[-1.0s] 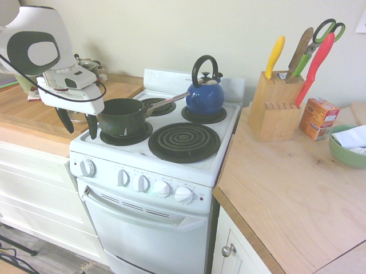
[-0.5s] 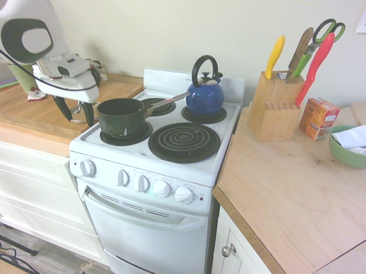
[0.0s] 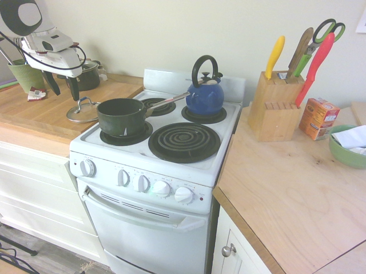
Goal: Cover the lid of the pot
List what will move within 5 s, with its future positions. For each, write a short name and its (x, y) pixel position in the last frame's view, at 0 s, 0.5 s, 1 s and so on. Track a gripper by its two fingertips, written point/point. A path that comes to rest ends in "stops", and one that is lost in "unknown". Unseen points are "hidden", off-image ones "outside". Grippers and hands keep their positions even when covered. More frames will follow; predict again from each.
glass pot lid: (85, 111) (85, 111) (85, 111) (85, 111) (85, 111) (86, 111) (87, 111) (88, 95) (98, 79) (111, 82) (116, 97)
gripper: (76, 99)/(59, 95) (90, 101)/(76, 97) (99, 105)/(86, 102) (98, 107)/(85, 104) (94, 107)/(84, 105) (91, 107)/(86, 106) (89, 106)/(89, 106) (88, 90)/(88, 90) (98, 67)/(98, 67) (118, 74)/(118, 74) (117, 89)/(117, 89)

